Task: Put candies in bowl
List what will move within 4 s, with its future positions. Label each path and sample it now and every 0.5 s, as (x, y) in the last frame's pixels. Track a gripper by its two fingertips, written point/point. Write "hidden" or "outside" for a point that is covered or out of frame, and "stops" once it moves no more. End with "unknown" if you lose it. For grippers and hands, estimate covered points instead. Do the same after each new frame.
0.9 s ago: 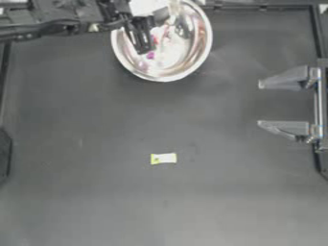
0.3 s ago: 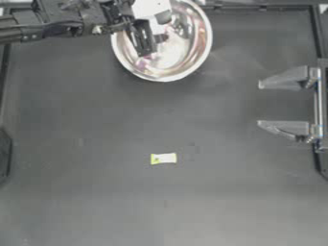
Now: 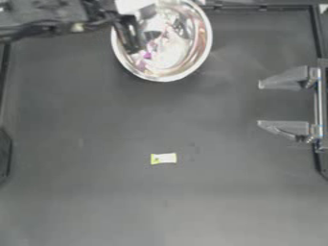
left gripper: (148, 4)/(161, 33) (126, 50)/(138, 85) (92, 80)/(94, 120) (80, 97)/(80, 135) (76, 102)/(76, 138) (75, 103)/(75, 139) stops
right gripper: (259, 84)/(258, 123) (259, 84)/(258, 123) (255, 86)/(254, 124) (239, 92)/(237, 128) (204, 106)/(204, 141) (173, 122)/(175, 156) (163, 134)/(166, 167) (159, 138)/(163, 170) (154, 142)/(159, 173)

